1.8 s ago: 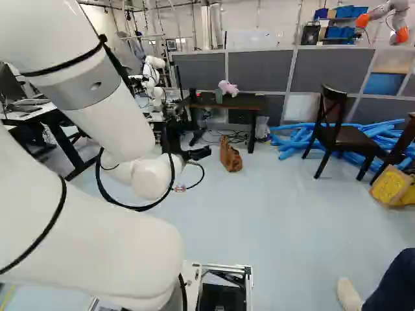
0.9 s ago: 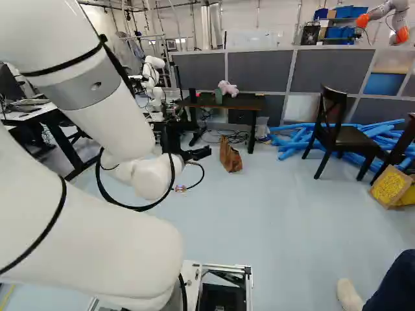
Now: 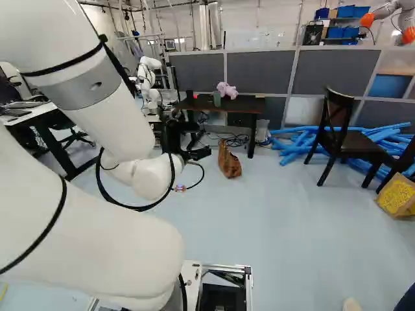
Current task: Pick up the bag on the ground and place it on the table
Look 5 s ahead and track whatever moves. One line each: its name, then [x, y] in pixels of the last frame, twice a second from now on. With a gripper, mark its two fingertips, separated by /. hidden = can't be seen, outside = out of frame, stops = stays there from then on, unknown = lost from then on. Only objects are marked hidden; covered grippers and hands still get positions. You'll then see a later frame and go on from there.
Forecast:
brown paper bag: [229, 161] [226, 166] [223, 172] [220, 179] [220, 188] [221, 197] [221, 206] [221, 214] [220, 218] stops
black two-finger gripper: [174, 148]/[210, 150] [174, 148]/[210, 150] [174, 148]/[210, 150] [174, 148]/[210, 150] [174, 148]/[210, 150] [174, 148]/[210, 150] [174, 148]/[210, 149] [175, 147]/[211, 148] [178, 146]/[212, 147] [184, 146]/[216, 148] [191, 149]/[220, 151]

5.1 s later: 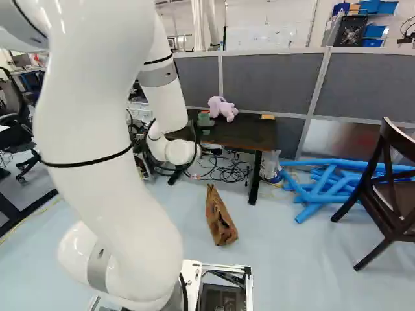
black two-finger gripper: [192, 150]/[221, 152] [195, 153]/[222, 154] [196, 157]/[223, 157] [198, 162]/[224, 162] [199, 168]/[225, 167] [200, 175]/[226, 173] [200, 183]/[226, 179] [201, 190]/[226, 184] [201, 197]/[226, 190] [202, 204]/[226, 197] [203, 209]/[226, 202]

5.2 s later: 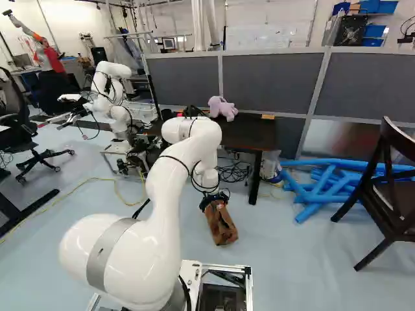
brown paper bag: [220, 218] [220, 218] [220, 220] [217, 220] [217, 218] [217, 217] [214, 221] [211, 225] [209, 229] stops
black two-finger gripper: [204, 211]/[226, 203] [208, 212]/[222, 207] [212, 210]/[216, 209] [212, 208]/[215, 207] [212, 205]/[215, 203] [211, 203]/[214, 201] [208, 204]/[211, 203] [205, 207]/[208, 205] [202, 209]/[206, 208] [201, 208]/[205, 207] [200, 205]/[204, 204]

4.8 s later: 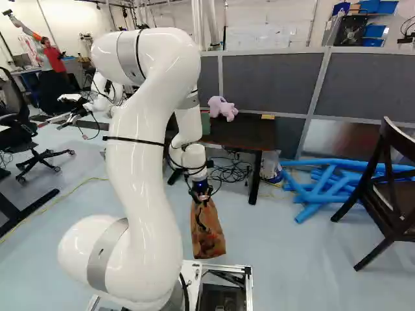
brown paper bag: [207, 228] [206, 226] [205, 224] [203, 221] [203, 217] [202, 211] [202, 205] [201, 199] [200, 192] [200, 185] [200, 177]
black two-finger gripper: [201, 207]/[205, 205] [199, 203]/[204, 202] [198, 200]/[202, 198] [196, 196]/[201, 195] [195, 191]/[200, 191] [195, 185]/[199, 185] [194, 179]/[199, 179] [193, 173]/[198, 172] [193, 166]/[197, 166] [193, 159]/[197, 159] [193, 149]/[197, 150]

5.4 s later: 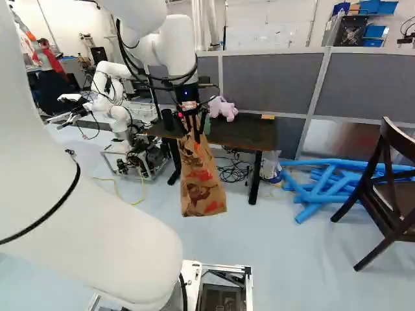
brown paper bag: [201, 171] [202, 161] [202, 152] [201, 147] stops
black two-finger gripper: [193, 142]/[198, 143] [194, 131]/[198, 132] [193, 122]/[198, 123] [193, 117]/[198, 118] stops

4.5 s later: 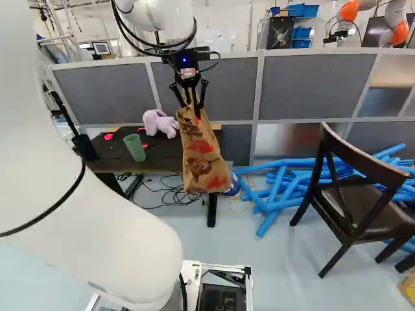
brown paper bag: [202, 147] [202, 148] [201, 148] [203, 146] [204, 143] [205, 139] [206, 141] [207, 145] [206, 150] [205, 153] [206, 155]
black two-finger gripper: [193, 117]/[198, 118] [193, 117]/[198, 118] [193, 117]/[198, 118] [194, 115]/[199, 116] [196, 111]/[200, 112] [196, 106]/[200, 107] [197, 107]/[201, 108] [197, 111]/[201, 112] [196, 117]/[200, 118] [195, 122]/[201, 123] [191, 130]/[206, 127]

